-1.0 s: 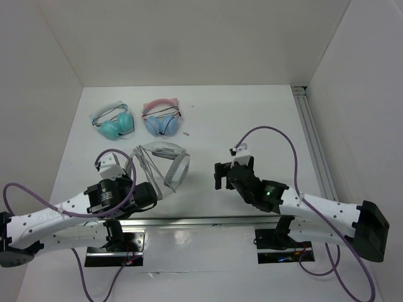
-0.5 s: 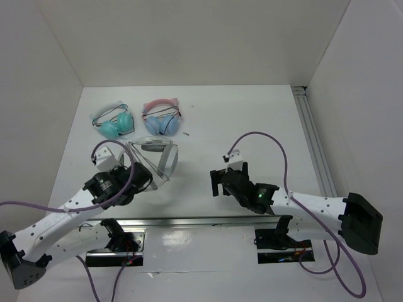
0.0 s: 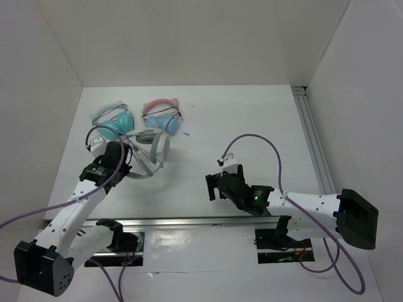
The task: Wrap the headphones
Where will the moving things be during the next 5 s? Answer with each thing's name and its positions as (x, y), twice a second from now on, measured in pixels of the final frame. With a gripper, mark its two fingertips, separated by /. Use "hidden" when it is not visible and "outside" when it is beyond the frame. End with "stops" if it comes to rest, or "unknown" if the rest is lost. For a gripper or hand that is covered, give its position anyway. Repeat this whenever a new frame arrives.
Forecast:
white-grey headphones with cable: (145, 153) (134, 162) (128, 166) (128, 170) stops
robot's left gripper: (121, 169)/(122, 169) (117, 182)/(117, 182) (111, 190)/(113, 187) (108, 193)/(119, 173) (111, 167)/(129, 156) (98, 178)/(121, 174) (89, 184)/(113, 179) (84, 188)/(108, 180) (93, 181)/(116, 175) (85, 157)/(110, 148) (67, 172)/(93, 162)
robot's right gripper: (209, 187)/(229, 180) (205, 190)/(225, 182) (202, 192)/(221, 183) (199, 198)/(218, 188) (186, 208)/(210, 194) (184, 217)/(210, 199) (184, 213)/(211, 197) (201, 199)/(228, 184) (205, 142)/(236, 133) (265, 127)/(290, 130) (295, 143)/(321, 149)

